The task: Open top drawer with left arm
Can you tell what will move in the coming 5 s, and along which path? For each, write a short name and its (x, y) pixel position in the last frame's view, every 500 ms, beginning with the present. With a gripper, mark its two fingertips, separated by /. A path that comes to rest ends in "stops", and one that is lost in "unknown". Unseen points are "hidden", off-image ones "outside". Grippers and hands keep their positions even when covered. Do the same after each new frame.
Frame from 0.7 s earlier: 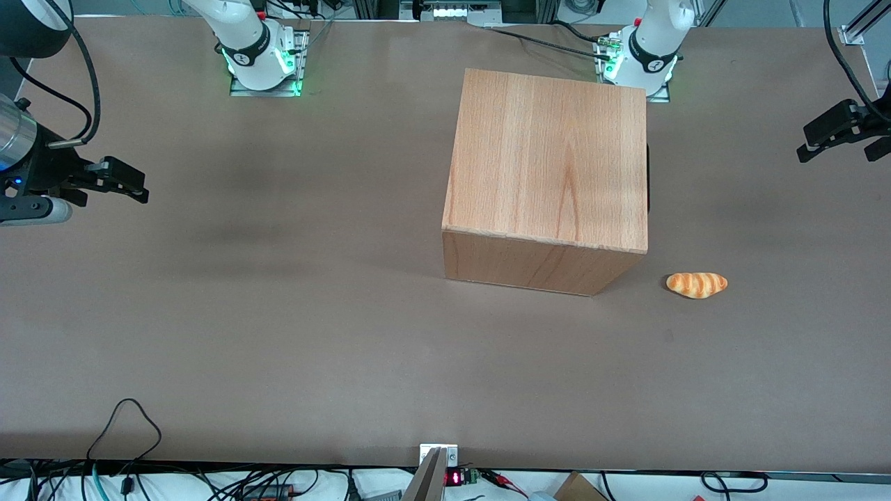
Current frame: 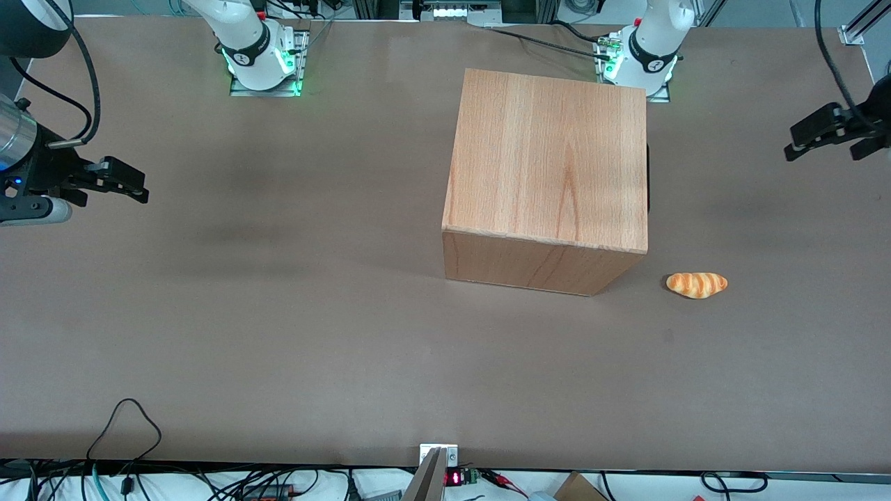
wooden top drawer: (565, 182) (565, 182) (565, 182) (565, 182) (565, 182) (565, 182) (565, 182) (567, 182) (576, 183) (587, 184) (609, 187)
right gripper: (787, 154)/(792, 135) (745, 166)/(750, 149) (703, 177)/(709, 163) (661, 189)/(667, 177) (652, 187)/(657, 177) (645, 185)/(650, 175) (643, 182)/(647, 173) (645, 181)/(649, 173) (655, 183)/(659, 175) (666, 185)/(670, 177) (688, 188)/(693, 180)

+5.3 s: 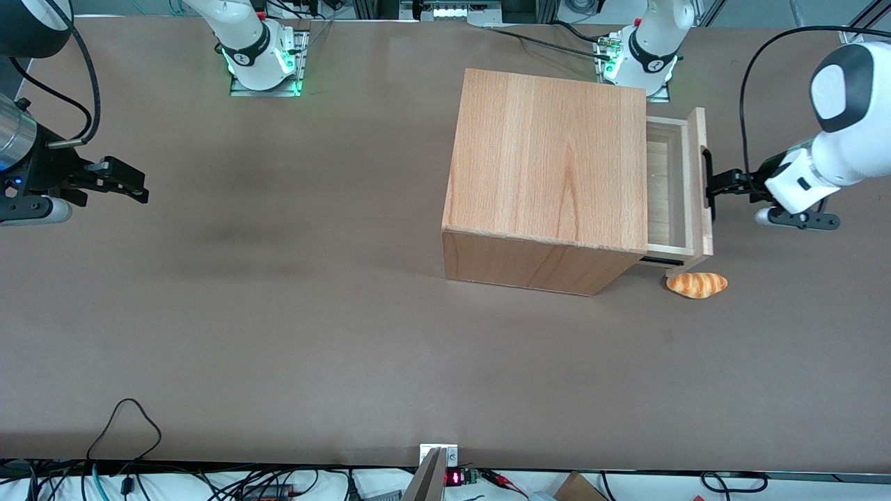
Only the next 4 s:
wooden top drawer: (626, 188) (659, 191) (679, 192) stops
right gripper: (706, 191)/(710, 182) (740, 191)/(744, 182) (762, 193)/(767, 185) (786, 192)/(793, 178) (810, 190)/(818, 171) (800, 178)/(808, 158) (791, 170)/(799, 147) (784, 168)/(790, 146) (792, 164)/(799, 142)

